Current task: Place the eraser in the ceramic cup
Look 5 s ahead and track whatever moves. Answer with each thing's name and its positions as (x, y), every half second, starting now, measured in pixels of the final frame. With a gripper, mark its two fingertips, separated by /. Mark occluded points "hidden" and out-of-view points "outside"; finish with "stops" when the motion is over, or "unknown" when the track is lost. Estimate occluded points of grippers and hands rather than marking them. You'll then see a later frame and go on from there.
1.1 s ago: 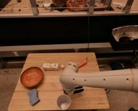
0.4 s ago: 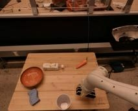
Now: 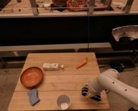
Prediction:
black eraser with white stripes: (91, 95) (101, 97) (114, 95) (115, 81) (109, 68) (94, 60) (82, 59) (74, 62) (67, 66) (66, 72) (59, 79)
robot's right gripper: (85, 93)/(85, 92) (94, 95)/(94, 94) (106, 94)/(106, 92) (106, 81)/(106, 79) (99, 67)/(99, 66) (84, 61)/(83, 60) (72, 61)/(71, 60) (63, 63)/(62, 62) (63, 68)/(62, 67) (62, 72)/(61, 71) (54, 79)/(53, 78)

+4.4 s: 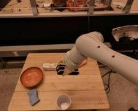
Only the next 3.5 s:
black eraser with white stripes: (67, 70) (60, 77) (53, 84) (50, 92) (53, 96) (55, 99) (56, 101) (58, 103)
robot's right gripper: (62, 72)/(61, 71) (56, 77)/(55, 76) (48, 86)/(48, 85) (46, 94)/(45, 93) (49, 99)/(48, 97) (53, 102)/(51, 99) (57, 109)/(49, 93) outside/(48, 91)

